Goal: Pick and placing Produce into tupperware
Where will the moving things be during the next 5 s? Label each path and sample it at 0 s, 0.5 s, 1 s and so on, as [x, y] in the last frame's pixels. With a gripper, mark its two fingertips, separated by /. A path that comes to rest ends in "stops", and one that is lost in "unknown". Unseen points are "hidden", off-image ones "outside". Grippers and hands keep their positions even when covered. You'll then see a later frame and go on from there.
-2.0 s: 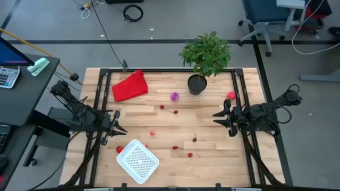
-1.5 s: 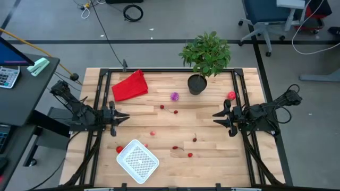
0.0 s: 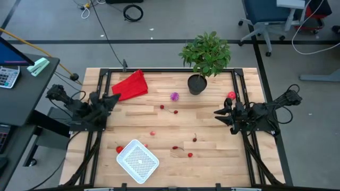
robot's left gripper: [120, 93]/[120, 93] [109, 80]/[109, 80] [89, 60]/[89, 60] [85, 56]/[85, 57] [86, 57]/[86, 57] [90, 60]/[90, 61] [93, 62]/[93, 63] [95, 64]/[96, 65] stops
robot's right gripper: [215, 117]/[214, 112] [233, 100]/[232, 94] [207, 101]/[209, 95] [202, 104]/[203, 98] [227, 99]/[230, 95] [221, 98]/[223, 92] [223, 97]/[229, 90] [225, 103]/[236, 101] [224, 96]/[234, 98] [220, 95]/[230, 96] [217, 81]/[226, 84]

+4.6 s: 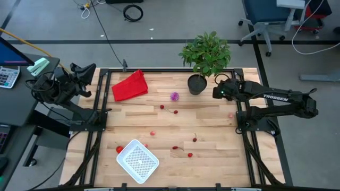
robot's right gripper: [219, 93]/[229, 94] [218, 80]/[227, 83] [221, 83]/[231, 86] [228, 90]/[238, 94] [228, 95]/[237, 99] [229, 95]/[237, 100] [229, 95]/[237, 99] [223, 95]/[230, 98] [223, 94]/[229, 97] [220, 94]/[226, 96] [215, 91]/[221, 93]

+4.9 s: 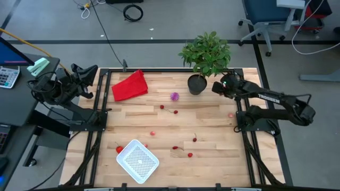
pinkish-red toy fruit: hidden hidden [199, 111] [190, 115] [171, 121] [157, 126] [149, 132] [140, 140] [139, 157] [142, 161] [146, 162]
robot's left gripper: [98, 66]/[98, 67] [98, 66]/[98, 67] [98, 66]/[98, 67] [98, 66]/[98, 67] [98, 66]/[98, 67] [100, 67]/[100, 68] [100, 68]/[101, 69] [101, 68]/[101, 69] [102, 70]/[103, 71] [108, 75]/[108, 76] [108, 75]/[108, 76]
robot's right gripper: [217, 90]/[223, 93] [208, 102]/[213, 103] [196, 114]/[198, 112] [188, 121]/[187, 116] [168, 127]/[166, 119] [155, 135]/[152, 127] [150, 139]/[146, 130] [137, 151]/[134, 141] [138, 166]/[135, 156] [143, 170]/[141, 161] [148, 168]/[146, 159]

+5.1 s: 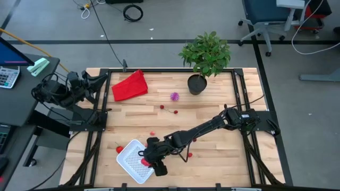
pinkish-red toy fruit: [147, 162] [148, 162] [147, 161] [148, 164] [148, 169] stops
robot's left gripper: [108, 75]/[108, 76] [108, 75]/[108, 76] [108, 75]/[108, 76] [109, 76]/[109, 77] [109, 76]/[109, 77] [108, 75]/[108, 76] [109, 79]/[108, 79] [105, 83]/[105, 83] [75, 88]/[75, 88] [41, 57]/[39, 58] [97, 95]/[97, 95]
robot's right gripper: [148, 168]/[146, 159] [150, 167]/[148, 158] [148, 167]/[146, 158] [148, 169]/[145, 160] [143, 167]/[141, 157] [126, 158]/[126, 147] [131, 160]/[133, 151] [132, 164]/[133, 154] [137, 163]/[138, 153] [139, 162]/[140, 152] [137, 158]/[139, 148]

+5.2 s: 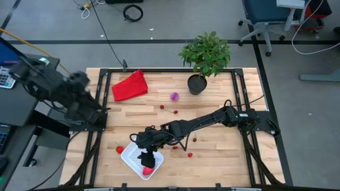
robot's left gripper: [102, 111]/[102, 111] [102, 132]/[102, 133] [107, 137]/[107, 140] [110, 139]/[109, 145] [115, 139]/[114, 144] [116, 139]/[116, 144] [117, 139]/[116, 144] [116, 141]/[116, 147] stops

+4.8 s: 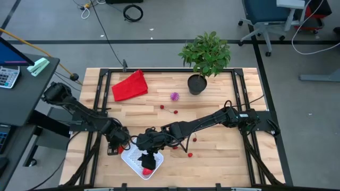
robot's left gripper: [116, 143]/[116, 147] [115, 145]/[115, 147] [116, 144]/[116, 146] [119, 142]/[119, 144] [120, 142]/[120, 142] [120, 140]/[121, 141] [120, 138]/[121, 139] [124, 137]/[124, 138] [122, 139]/[122, 141] stops

